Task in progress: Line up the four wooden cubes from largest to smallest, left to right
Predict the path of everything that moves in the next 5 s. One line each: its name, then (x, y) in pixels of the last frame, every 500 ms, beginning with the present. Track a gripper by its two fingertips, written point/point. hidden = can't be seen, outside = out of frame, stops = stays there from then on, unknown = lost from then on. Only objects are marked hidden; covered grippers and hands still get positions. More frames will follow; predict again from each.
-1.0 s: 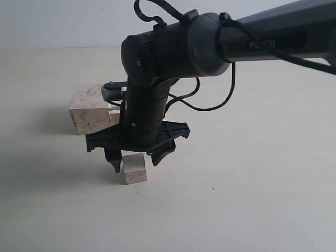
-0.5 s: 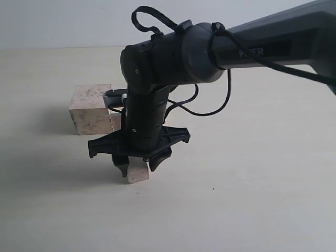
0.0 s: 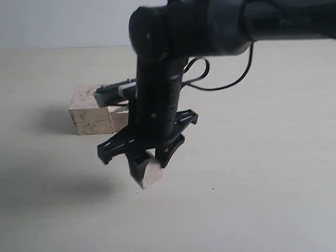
smallest wooden cube: (147, 172) (205, 97) (211, 90) (196, 98) (185, 107) (176, 110) (175, 113) (176, 117) (177, 120) (174, 119) (171, 116)
robot's right gripper: (135, 180)/(159, 167) (238, 93)/(256, 82) (218, 103)/(221, 86) (202, 111)/(204, 95) (192, 112)/(191, 96) (182, 117)/(183, 102) (181, 122)/(182, 102) (180, 114)/(186, 91) (197, 120)/(204, 99) (188, 129)/(196, 110) (184, 122)/(193, 103)

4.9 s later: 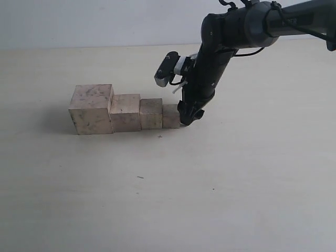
robot's right gripper: (184, 123)/(193, 104) (184, 122)/(193, 103) (202, 103)/(209, 93) (197, 62)/(197, 62) (251, 42)/(251, 42) outside outside outside outside outside outside

